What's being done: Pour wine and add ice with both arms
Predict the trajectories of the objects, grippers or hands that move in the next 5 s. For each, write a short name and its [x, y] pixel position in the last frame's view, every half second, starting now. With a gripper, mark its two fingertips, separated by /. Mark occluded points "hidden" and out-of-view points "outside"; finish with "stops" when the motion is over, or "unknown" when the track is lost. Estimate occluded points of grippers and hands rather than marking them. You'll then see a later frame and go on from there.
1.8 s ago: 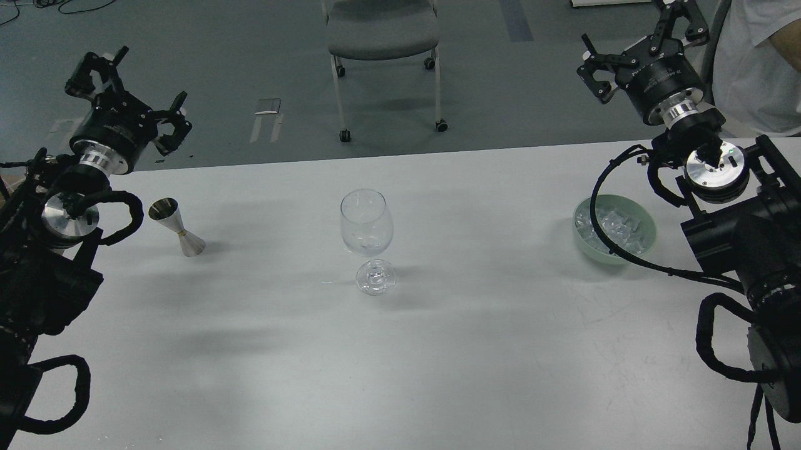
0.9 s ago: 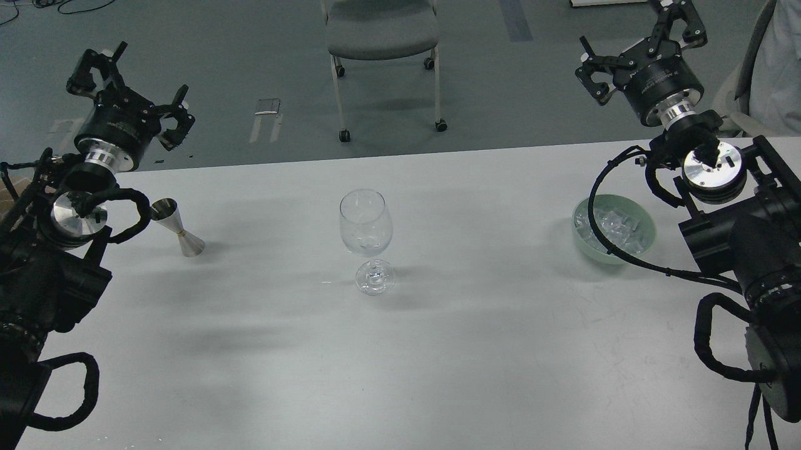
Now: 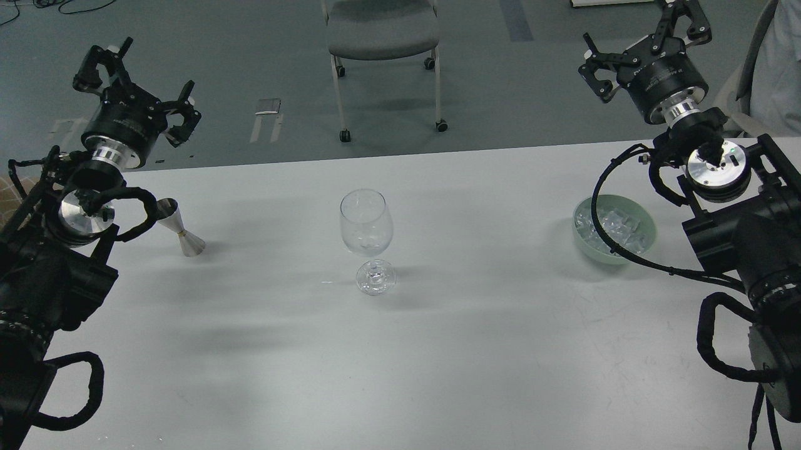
robot's left gripper: [130, 41]/[187, 80] [148, 7]/[208, 52] [136, 18]/[198, 58] [91, 26]/[158, 62] [110, 87]/[172, 113] [102, 180]/[162, 198] [121, 235]/[178, 245] [146, 256]/[197, 265] [147, 249]/[198, 257] [146, 245]/[193, 249] [145, 222]/[177, 225]
robot's right gripper: outside/[588, 37] outside/[589, 40] [654, 4]/[593, 45] [655, 14]/[595, 54] [654, 17]/[595, 57] [654, 29]/[595, 67] [653, 40]/[596, 78] [653, 50]/[597, 87] [653, 51]/[597, 88] [653, 55]/[597, 91] [658, 55]/[602, 92]

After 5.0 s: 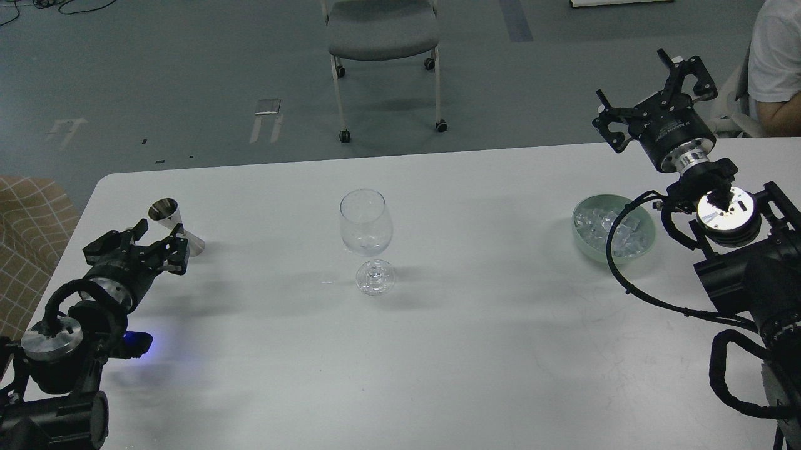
steel jigger: [178, 228] [179, 228] [179, 228] [179, 228] [179, 228] [179, 228] [179, 228] [179, 228] [178, 226] [177, 224] [174, 208]
robot's left gripper: [145, 222]/[177, 225] [154, 242]/[194, 247] [155, 239]/[194, 242] [156, 230]/[194, 232] [161, 226]/[195, 228] [165, 226]/[198, 227] [167, 222]/[196, 223] [170, 221]/[195, 222] [174, 216]/[191, 217] [177, 214]/[190, 215] [177, 206]/[188, 207]
robot's right gripper: [658, 55]/[602, 92] [659, 56]/[603, 93] [659, 56]/[603, 93] [664, 58]/[608, 95] [667, 60]/[611, 97] [670, 60]/[614, 97] [669, 59]/[613, 96] [677, 56]/[620, 93] stops

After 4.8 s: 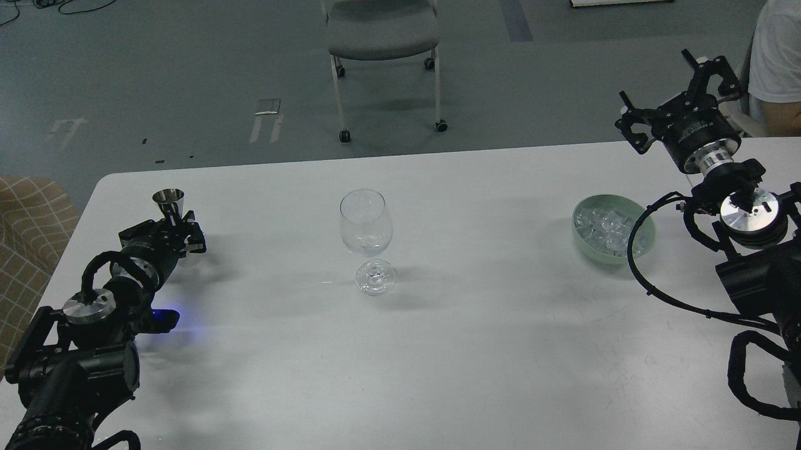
steel jigger: [176, 221] [171, 186] [166, 150] [179, 123] [233, 127] [258, 142] [274, 153] [283, 159] [293, 167] [302, 173] [306, 175]
robot's left gripper: [178, 213]/[189, 214] [178, 181]/[188, 182] [160, 143]/[170, 144] [187, 107]/[198, 109] [242, 117]/[249, 120] [266, 130]/[273, 134] [288, 140]/[295, 144] [296, 147]/[303, 152] [306, 152]/[312, 158] [316, 153]/[322, 159] [321, 157]/[326, 163]
robot's right gripper: [682, 56]/[624, 94] [682, 56]/[624, 93] [681, 56]/[624, 94] [662, 58]/[608, 98] [669, 56]/[615, 97] [669, 57]/[616, 98] [678, 57]/[623, 98] [679, 54]/[624, 95] stops

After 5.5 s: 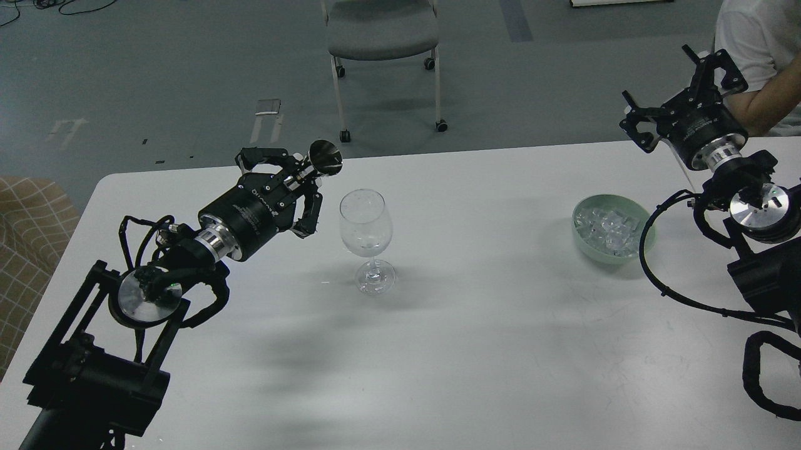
steel jigger: [305, 175] [313, 180] [314, 183] [314, 183] [320, 190] [313, 186] [319, 176] [323, 167] [325, 164] [327, 165] [329, 157]
robot's left gripper: [318, 155]/[323, 161] [327, 163]/[332, 170] [328, 166]/[331, 172] [327, 164]/[330, 170] [332, 170]/[335, 176] [325, 166]/[327, 173] [331, 155]/[332, 161] [334, 146]/[335, 152] [335, 143]/[335, 149] [340, 145]/[340, 151] [344, 135]/[342, 140]
robot's right gripper: [682, 51]/[627, 93] [684, 50]/[628, 92] [687, 47]/[630, 89] [691, 40]/[633, 82] [702, 29]/[643, 73] [710, 29]/[649, 74] [713, 27]/[652, 72] [715, 29]/[654, 74] [716, 32]/[655, 77] [718, 35]/[657, 80] [717, 38]/[657, 82]

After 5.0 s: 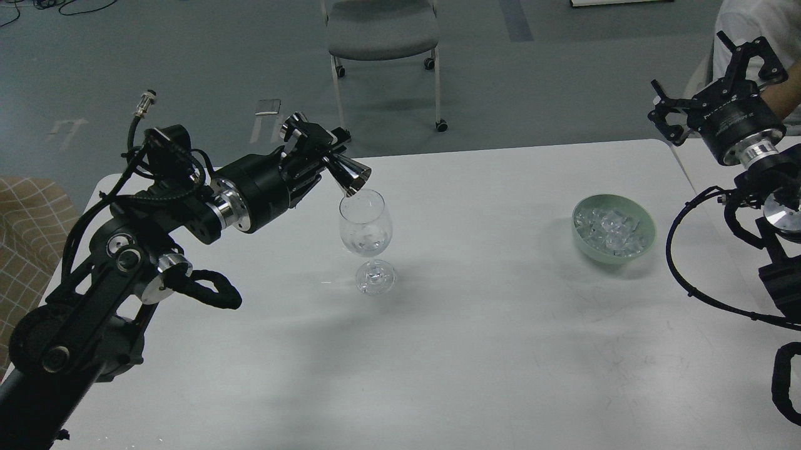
steel jigger: [329, 156] [325, 155] [313, 151] [285, 156] [241, 171] [219, 187] [208, 189] [194, 189] [183, 195] [183, 202] [185, 209]
robot's left gripper: [344, 136]/[343, 141] [341, 135]/[339, 140] [327, 124]/[326, 129] [296, 120]/[298, 127] [252, 149]/[257, 154] [219, 179]/[225, 182] [214, 186]/[219, 188] [192, 186]/[198, 187] [183, 191]/[189, 192] [184, 196]/[190, 197] [184, 203]/[190, 204]
robot's right gripper: [717, 38]/[657, 82] [717, 44]/[657, 88] [725, 45]/[664, 89] [724, 45]/[664, 89] [722, 51]/[663, 95] [732, 56]/[672, 99] [733, 58]/[673, 101] [731, 59]/[671, 102] [729, 64]/[670, 107] stops

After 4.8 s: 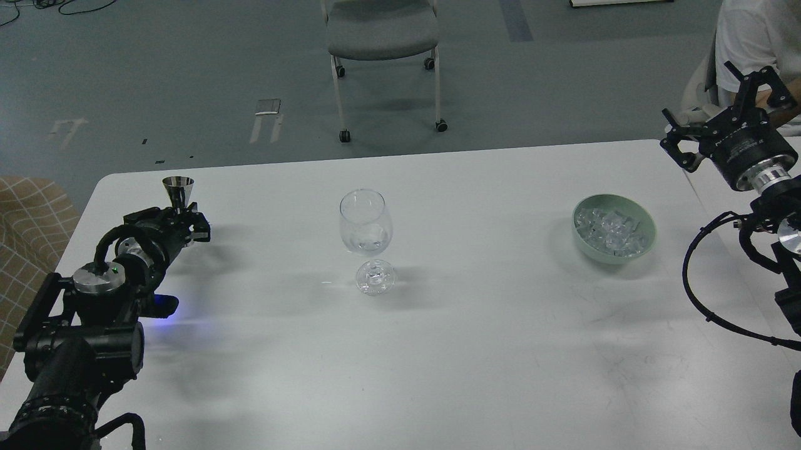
robot's left gripper: [185, 204]/[191, 205] [184, 206]/[196, 207] [178, 208]/[197, 210] [180, 208]/[200, 211] [179, 205]/[200, 209] [168, 198]/[212, 206] [151, 188]/[200, 199] [115, 148]/[172, 164] [74, 68]/[143, 99] outside/[70, 46] [74, 52]/[131, 109]
robot's right gripper: [726, 69]/[668, 111] [724, 69]/[666, 112] [723, 70]/[666, 112] [723, 70]/[666, 112] [724, 69]/[666, 112] [726, 69]/[668, 111] [724, 73]/[667, 115] [729, 67]/[670, 110] [730, 55]/[670, 100] [746, 19]/[680, 71] outside/[698, 55]

